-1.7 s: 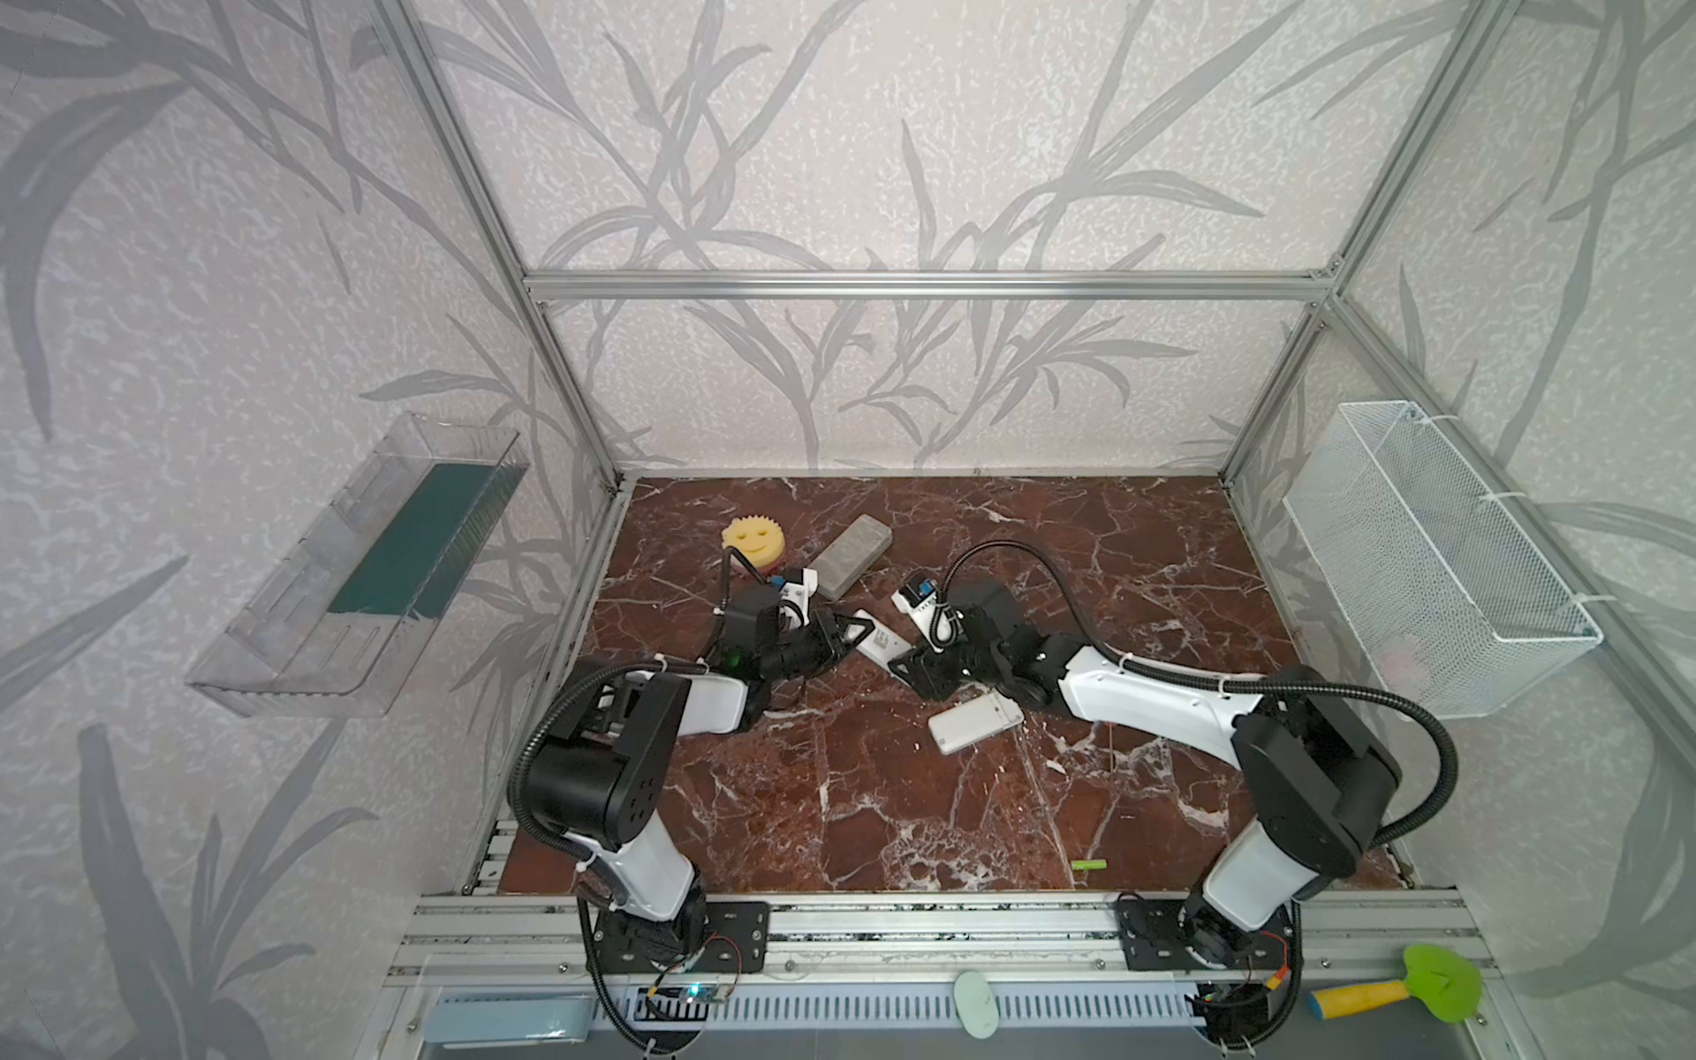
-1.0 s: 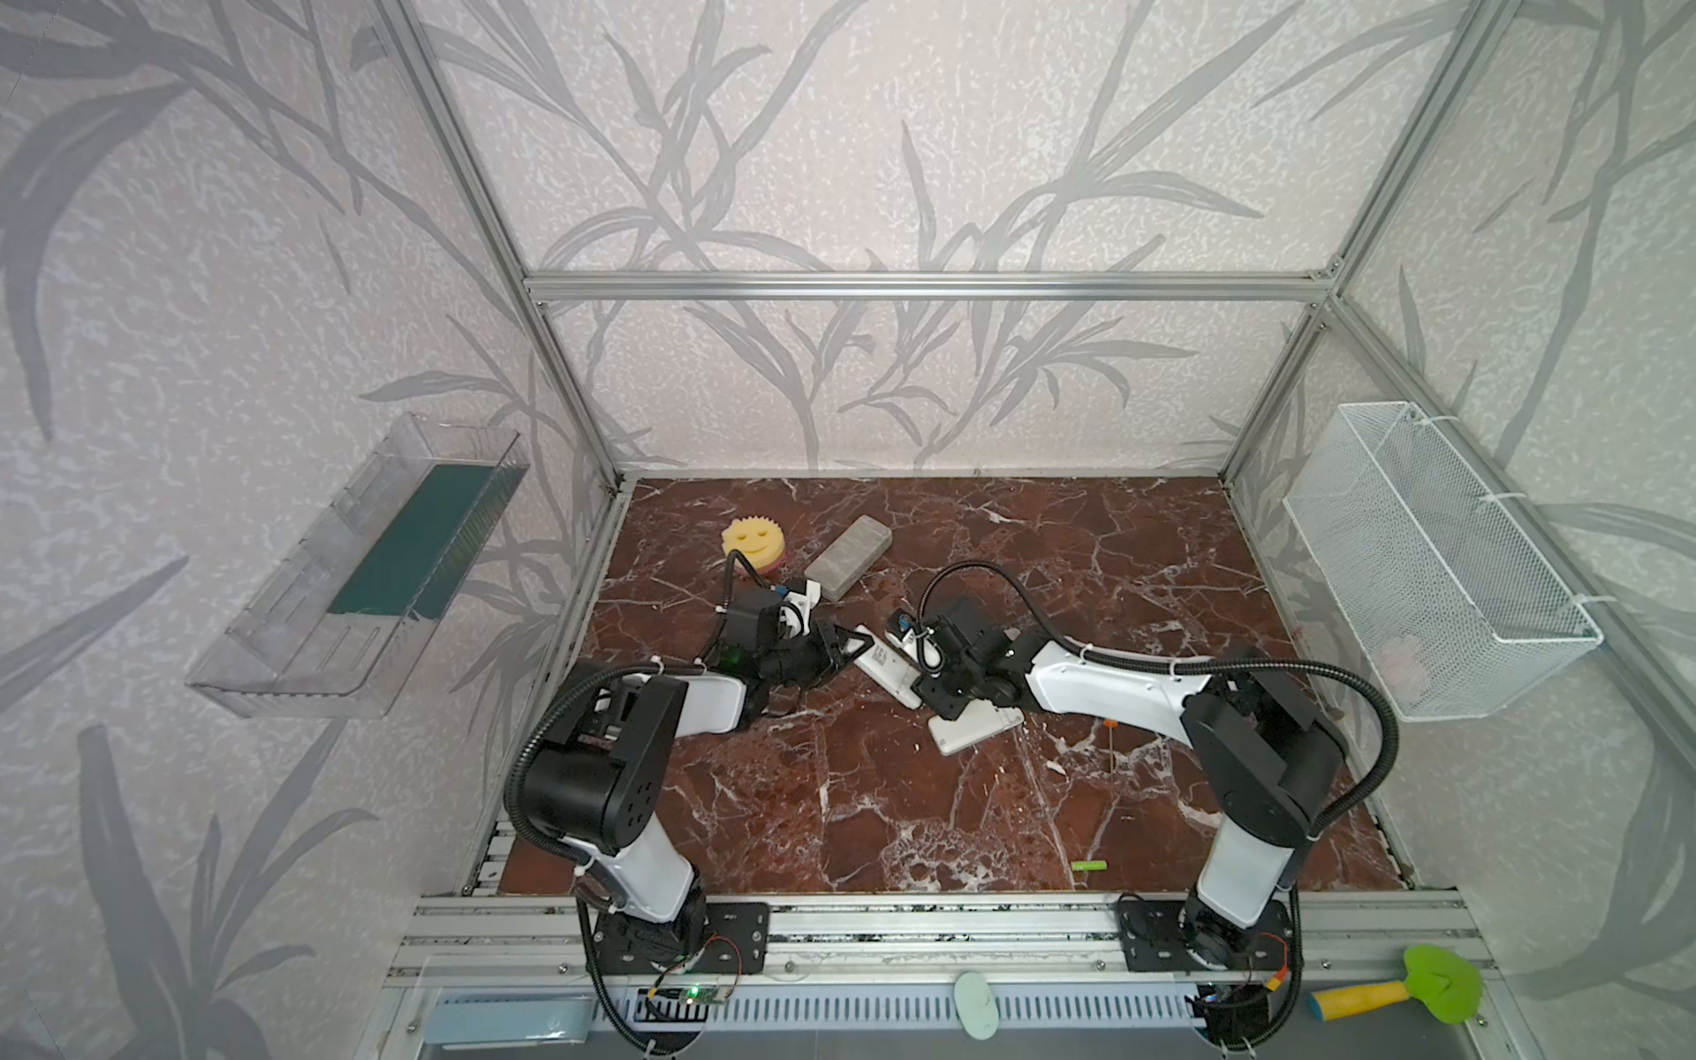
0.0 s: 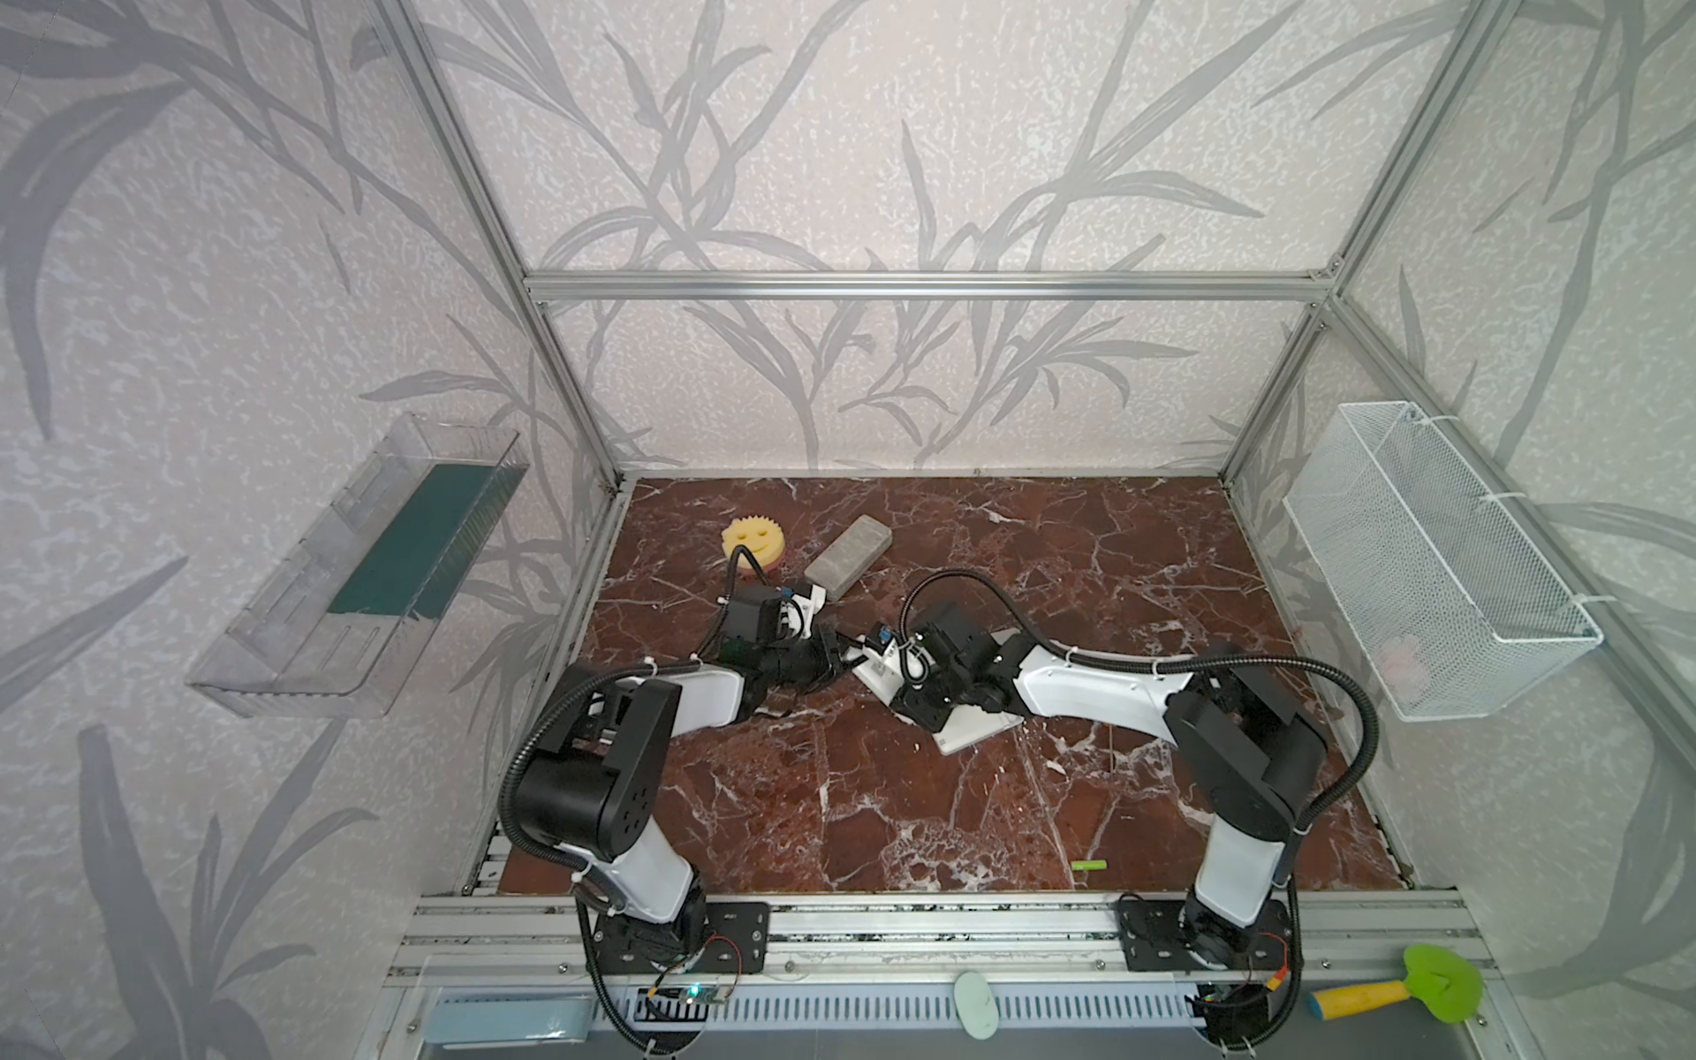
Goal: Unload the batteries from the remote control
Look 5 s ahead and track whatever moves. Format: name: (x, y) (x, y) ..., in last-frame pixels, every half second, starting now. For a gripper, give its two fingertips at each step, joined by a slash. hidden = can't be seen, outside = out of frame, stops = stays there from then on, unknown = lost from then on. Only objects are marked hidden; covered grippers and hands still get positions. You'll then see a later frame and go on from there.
white remote with label: (880, 673) (883, 673) (884, 672) (882, 670) (884, 672) (882, 675) (872, 677) (863, 682) (865, 696) (874, 714) (880, 706)
white battery cover: hidden hidden (903, 699) (901, 697) (902, 698) (908, 698) (914, 694) (916, 694) (914, 697) hidden (970, 667)
green battery: hidden hidden hidden hidden hidden hidden hidden (889, 706) (893, 722) (905, 737) (909, 726)
robot's left gripper: (869, 655)/(873, 652) (866, 657)/(870, 654) (869, 649)/(873, 647) (868, 647)/(871, 645) (866, 647)/(870, 645) (864, 647)/(867, 644) (849, 655)/(852, 652) (846, 656)/(850, 653) (844, 677)/(848, 673) (856, 695)/(858, 690) (858, 689)/(859, 685)
robot's right gripper: (893, 706)/(907, 684) (934, 700)/(953, 672) (896, 723)/(917, 692) (893, 718)/(913, 691) (895, 718)/(913, 694) (902, 717)/(919, 693) (919, 694)/(941, 675) (918, 684)/(941, 668) (901, 690)/(917, 676) (936, 674)/(950, 663) (947, 652)/(969, 636)

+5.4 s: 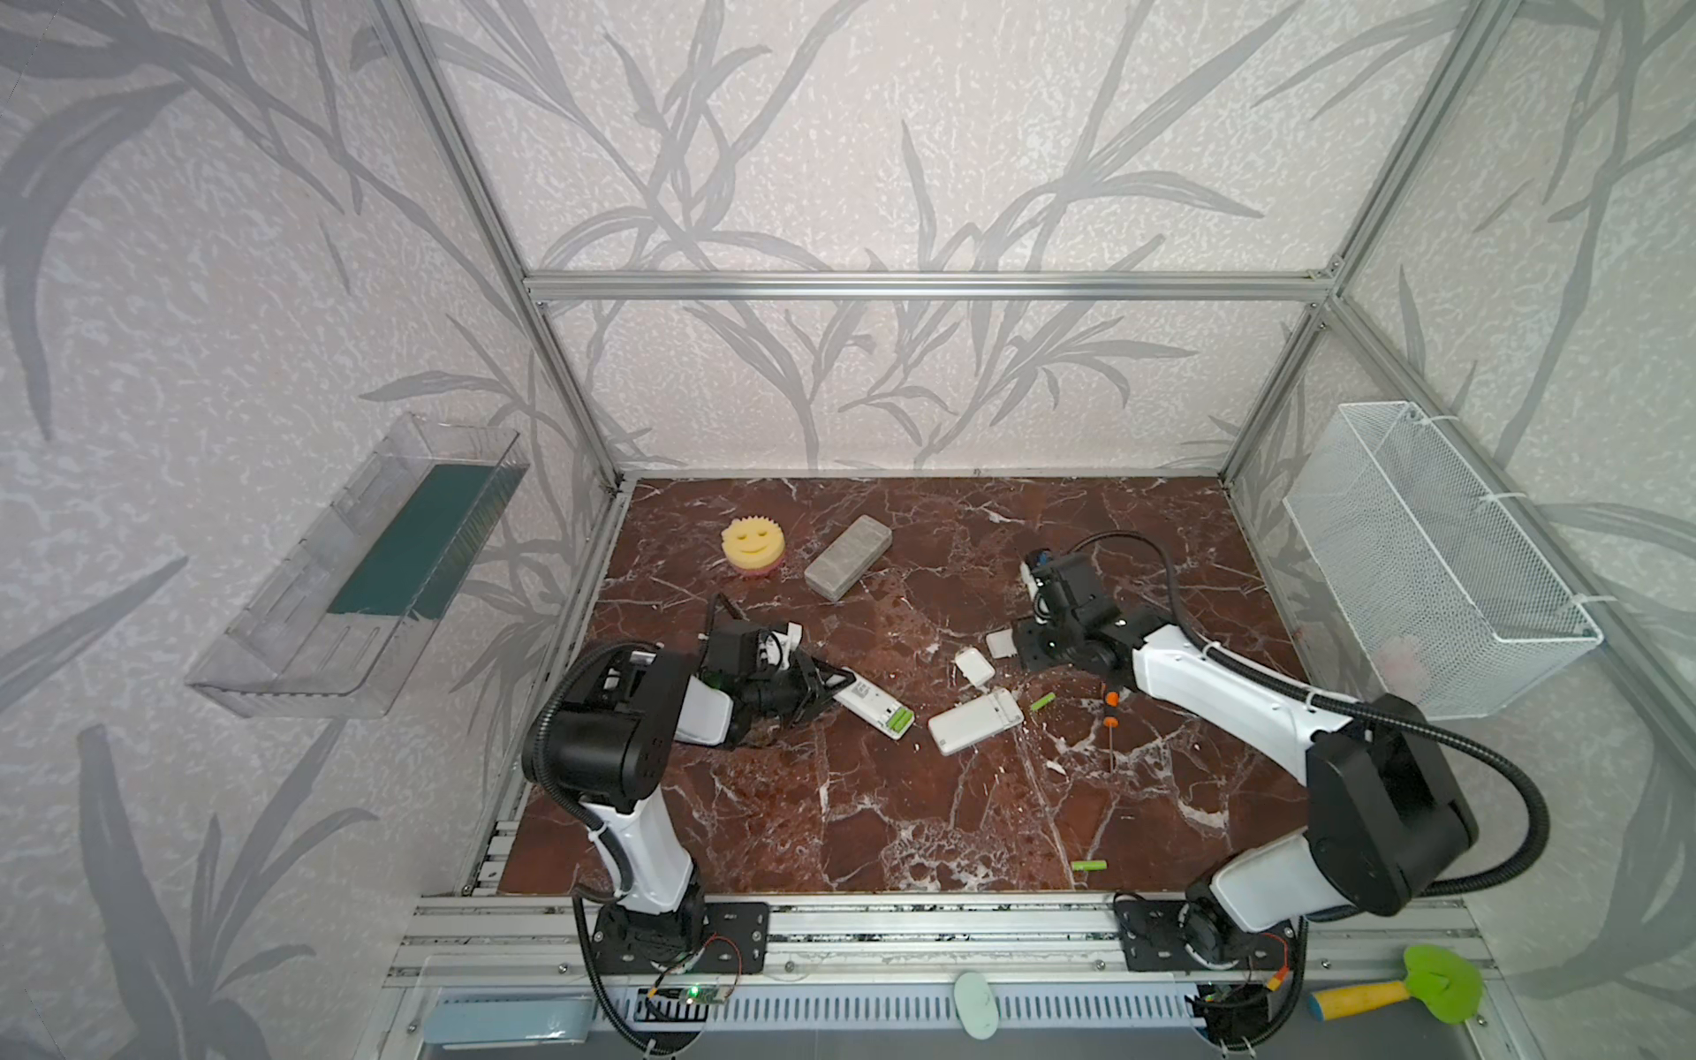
orange and black screwdriver: (1110, 723) (1110, 723) (1111, 723) (1107, 707) (1061, 657) (1004, 643) (975, 638) (957, 630) (938, 625) (922, 629) (920, 637)
robot's left gripper: (848, 686)/(854, 678) (820, 684)/(836, 669) (778, 673)/(806, 664) (826, 653)/(856, 660) (974, 678)/(1000, 708) (972, 656)/(996, 679) (971, 667)/(988, 692) (969, 673)/(969, 673) (935, 659)/(935, 659) (906, 668)/(906, 669) (889, 669)/(889, 670)
robot's right gripper: (1013, 637)/(1047, 631) (1106, 670)/(1148, 678) (1093, 682)/(1117, 686) (1101, 661)/(1116, 664) (1049, 610)/(1063, 611) (1001, 593)/(1014, 591) (956, 602)/(966, 596) (958, 585)/(967, 579) (954, 602)/(981, 590) (915, 615)/(947, 607) (902, 610)/(911, 609)

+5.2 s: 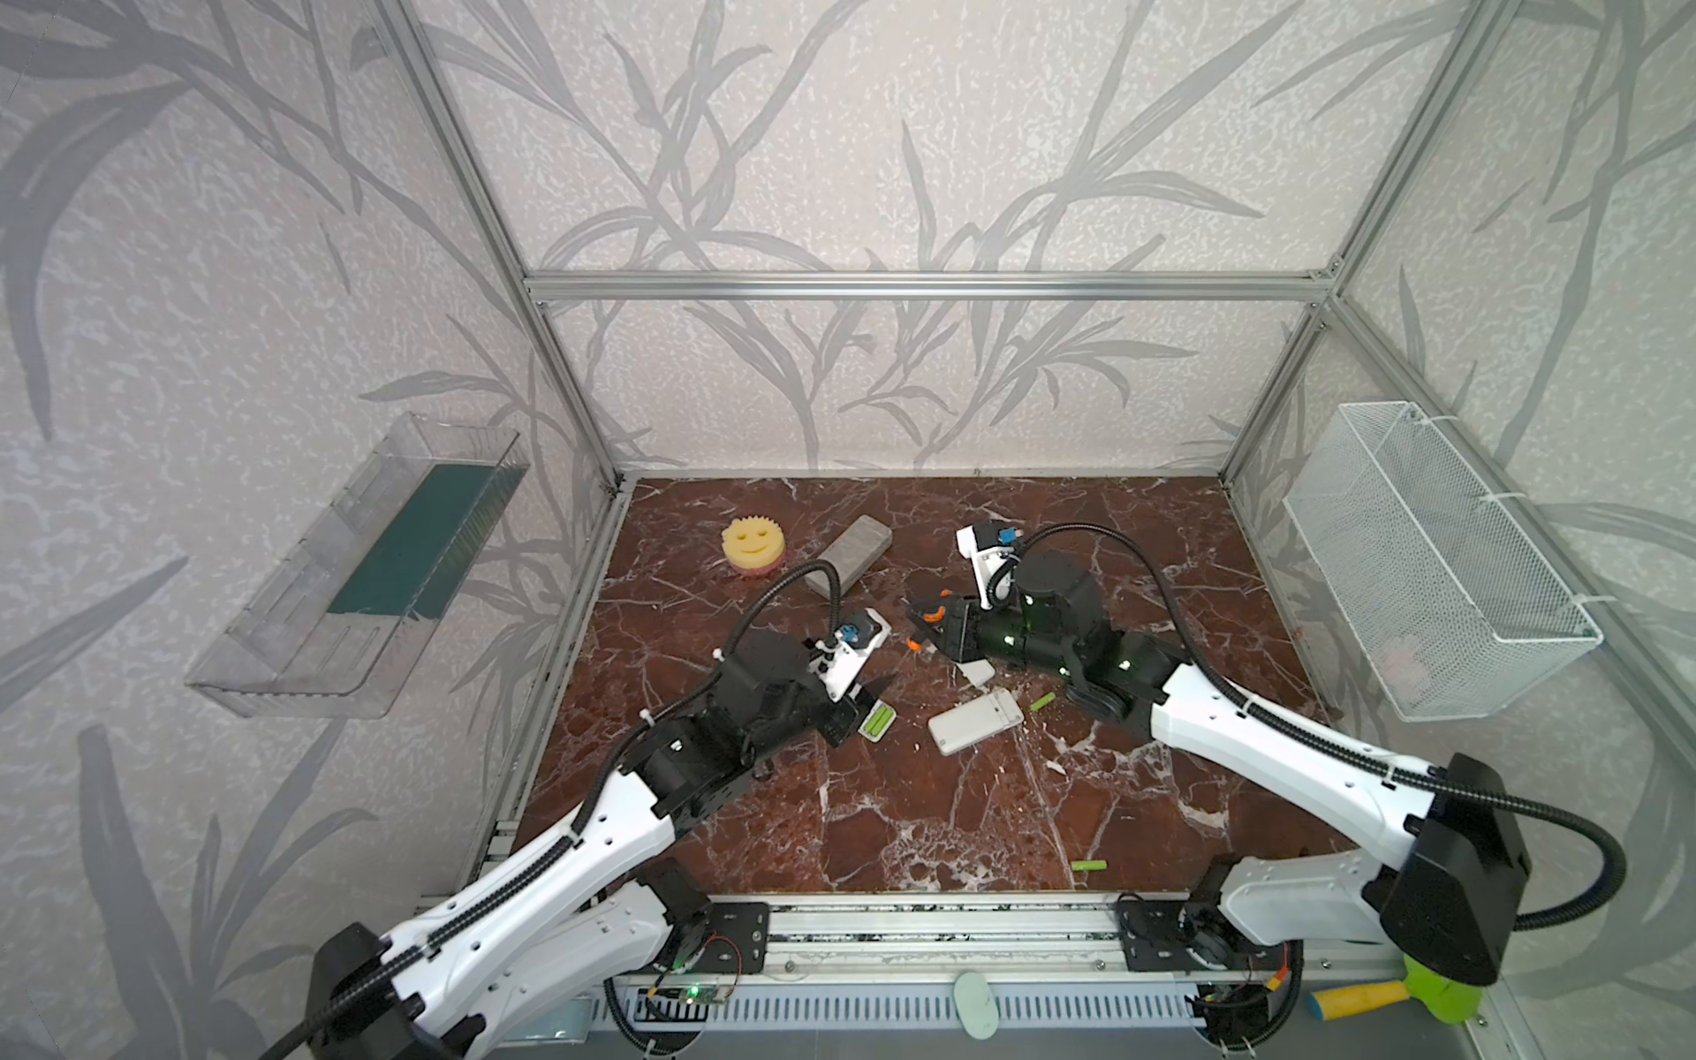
orange and black screwdriver: (920, 641) (912, 649) (899, 656) (895, 660) (897, 664) stops
robot's left gripper: (863, 646)/(891, 676) (815, 652)/(858, 665) (803, 708)/(829, 691) (834, 702)/(852, 687) (850, 693)/(865, 680) (849, 707)/(867, 695) (855, 718)/(873, 705) stops
robot's right gripper: (907, 613)/(917, 612) (901, 628)/(911, 618) (874, 648)/(882, 637) (874, 649)/(883, 638) (877, 661)/(887, 651) (875, 663)/(886, 654) (879, 663)/(890, 654) stops

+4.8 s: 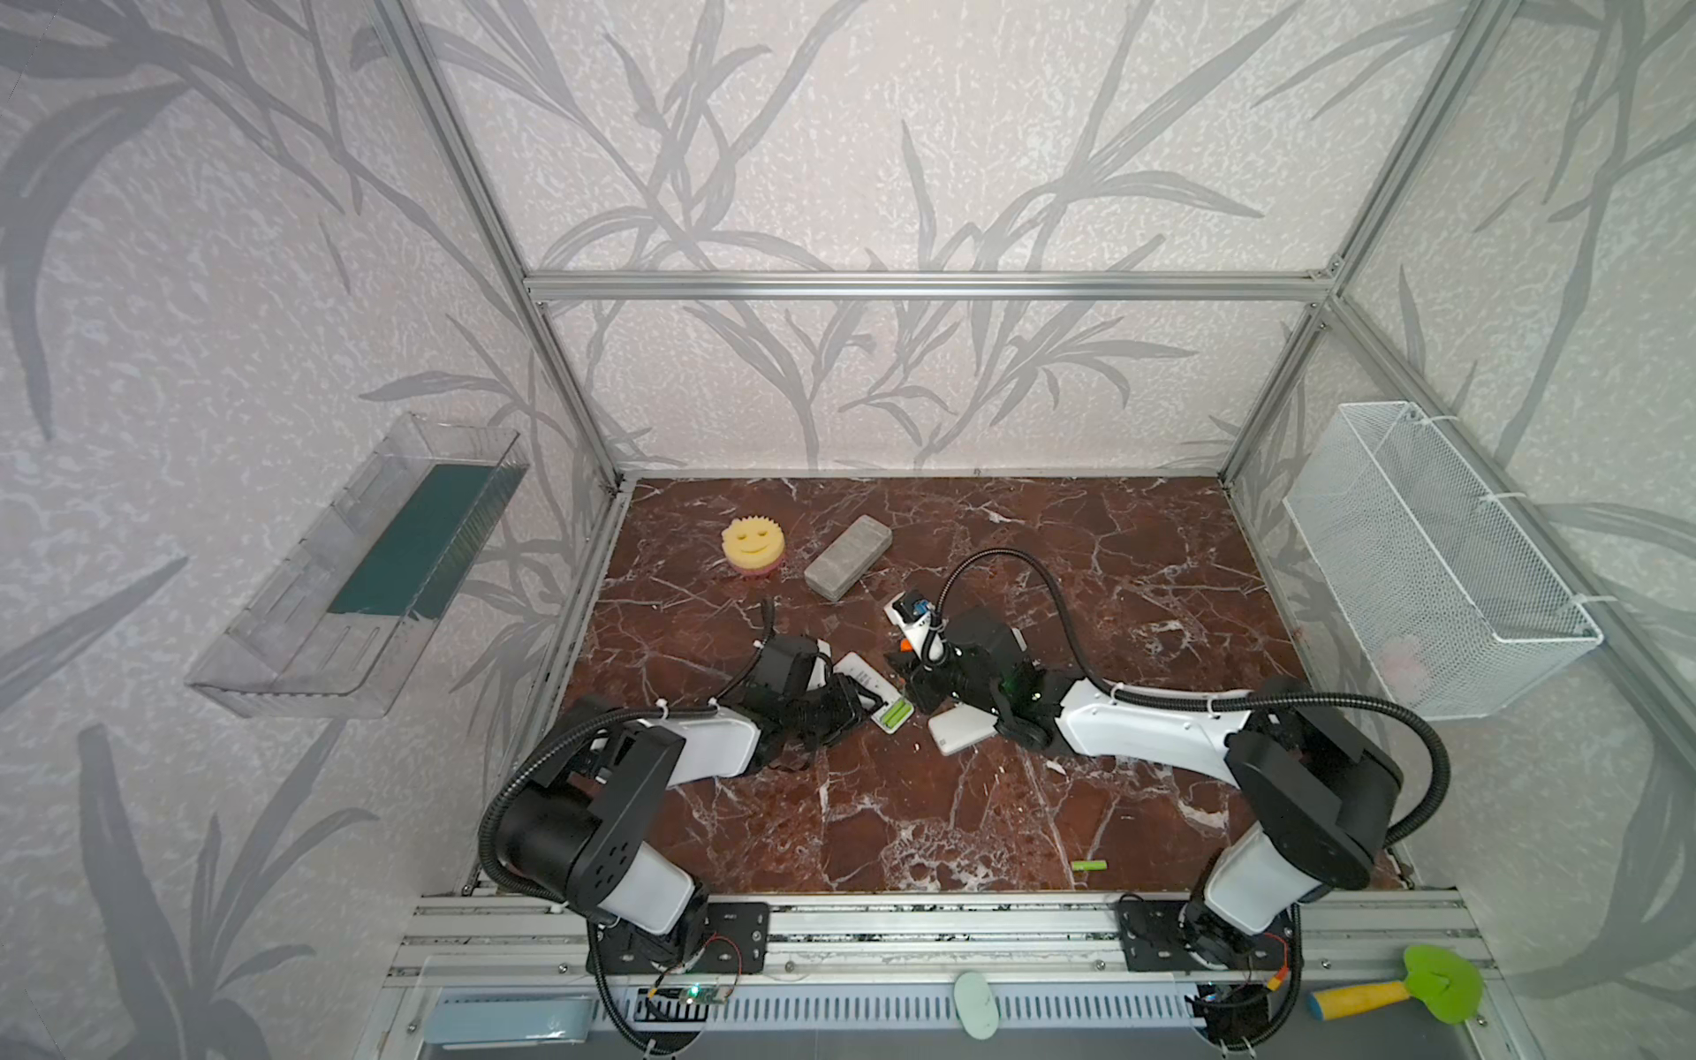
white remote with label: (874, 692) (877, 689) (888, 689) (892, 690) (899, 692) stops
orange and black screwdriver: (904, 670) (906, 668) (894, 670) (899, 671) (907, 672) (925, 666) (942, 660) stops
green battery: (896, 718) (898, 715) (894, 721) (898, 722) (909, 726) (920, 726) (930, 726) stops
robot's left gripper: (867, 715)/(883, 703) (869, 712)/(884, 699) (871, 704)/(886, 691) (877, 707)/(891, 695) (886, 712)/(898, 702) (899, 730)/(912, 720) stops
robot's right gripper: (887, 655)/(898, 645) (885, 663)/(892, 651) (870, 675)/(875, 662) (875, 673)/(880, 660) (890, 660)/(897, 649) (917, 639)/(927, 634) (924, 637)/(933, 636) (946, 628)/(958, 624) (936, 640)/(948, 635) stops

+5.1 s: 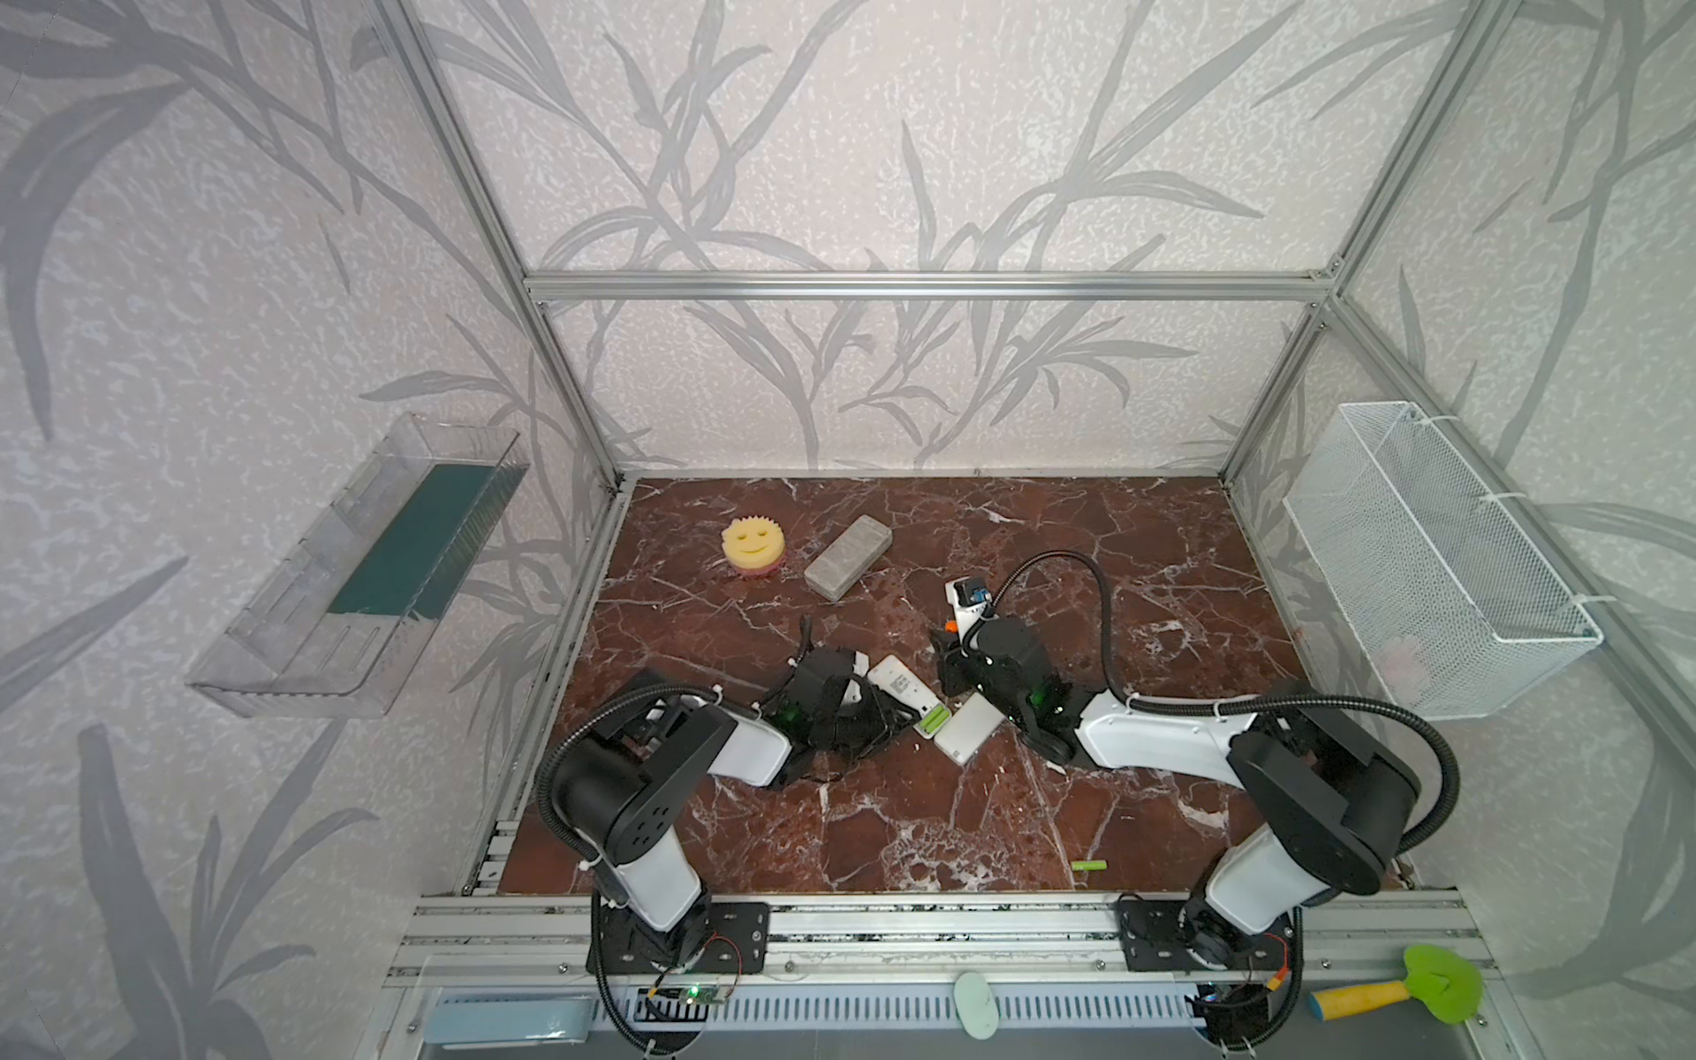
orange and black screwdriver: (946, 660) (948, 660) (954, 660) (957, 660) (959, 662) (954, 670) (942, 664) (932, 636) (916, 629) stops
green battery: (936, 721) (935, 722) (933, 726) (934, 726) (935, 733) (931, 762) (926, 784) (930, 770) stops
robot's left gripper: (910, 727)/(920, 718) (911, 725)/(921, 717) (912, 723)/(920, 716) (914, 723)/(921, 716) (914, 723)/(921, 717) (915, 724)/(922, 717) (911, 730)/(919, 723) (885, 728)/(899, 722) (865, 729)/(880, 723) (852, 725)/(867, 719) (835, 714)/(852, 706)
robot's right gripper: (929, 633)/(942, 628) (933, 633)/(944, 628) (935, 631)/(946, 629) (944, 627)/(954, 626) (945, 631)/(955, 631) (938, 656)/(948, 654) (922, 626)/(934, 622) (921, 600)/(933, 595) (901, 600)/(912, 595) (860, 619)/(871, 613) (857, 611)/(868, 605)

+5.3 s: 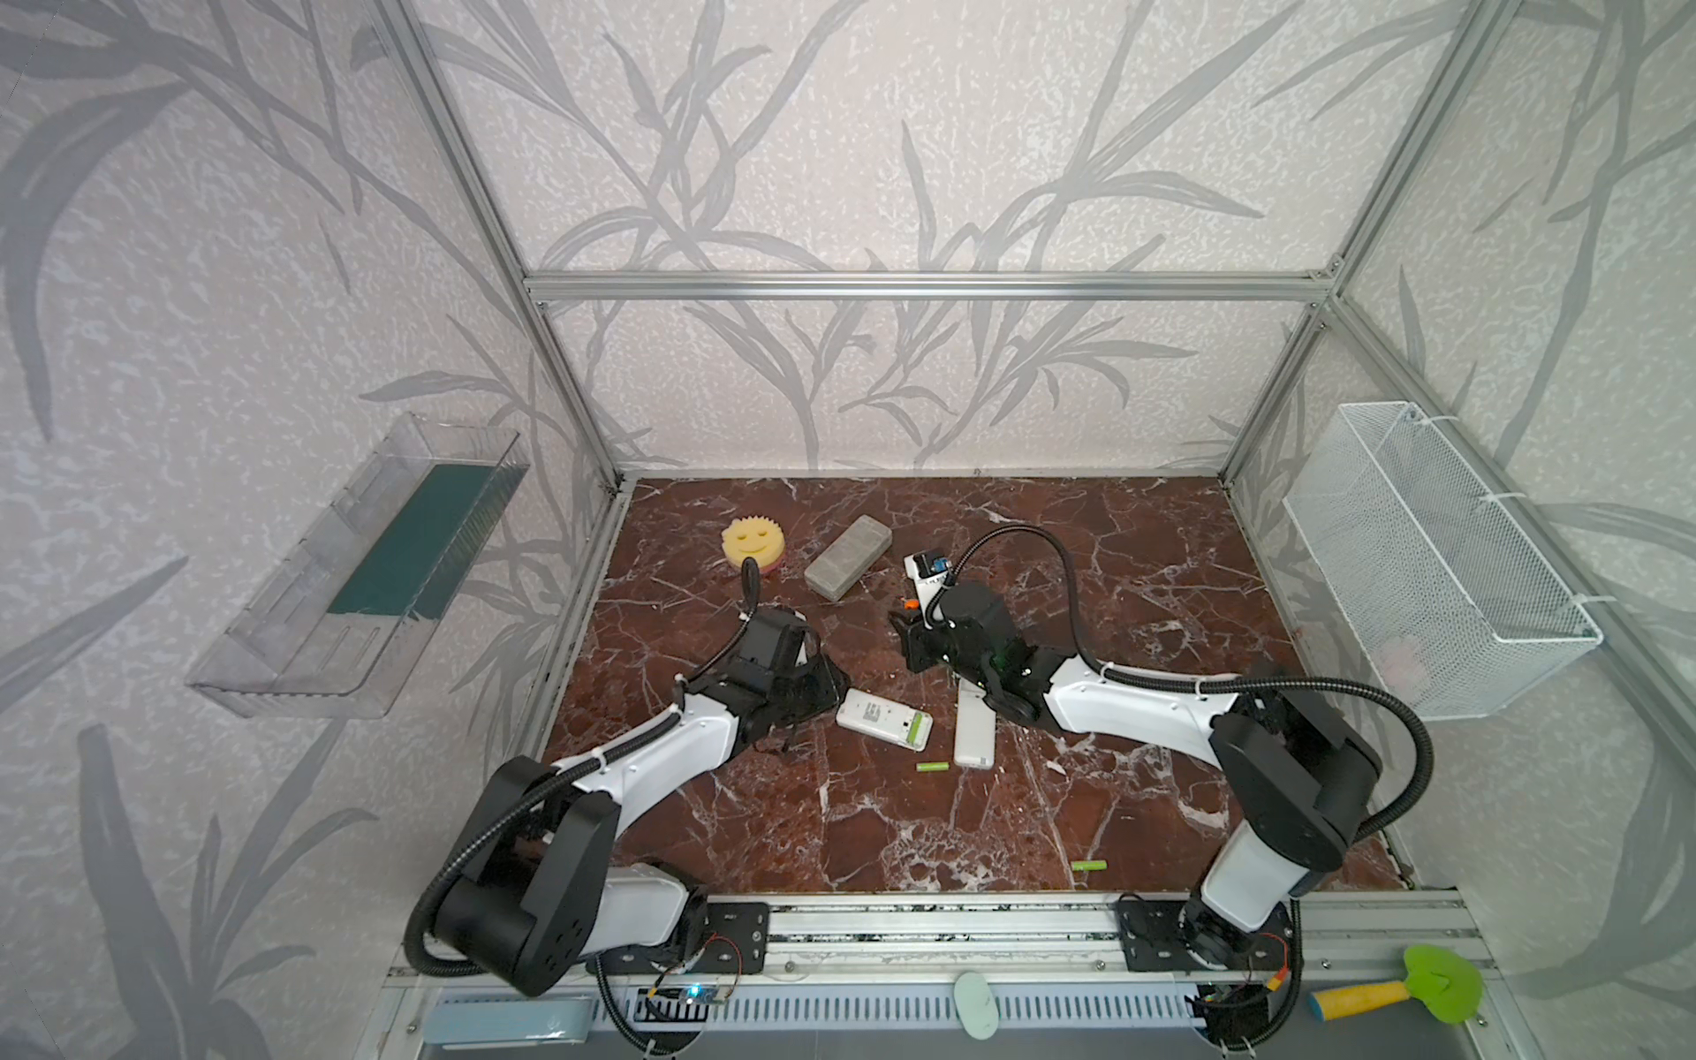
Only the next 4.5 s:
orange and black screwdriver: (912, 639) (919, 659) (922, 658) (925, 655) (927, 661) (940, 661) (952, 663) stops
robot's left gripper: (835, 689)/(852, 681) (862, 672)/(876, 666) (855, 688)/(870, 681) (835, 700)/(855, 691) (840, 727)/(858, 716) (848, 734)/(863, 723) stops
robot's right gripper: (889, 614)/(901, 609) (898, 640)/(910, 636) (901, 632)/(913, 628) (907, 622)/(920, 619) (910, 626)/(923, 624) (930, 630)/(942, 631) (945, 632)/(956, 635) (956, 636)/(966, 641) stops

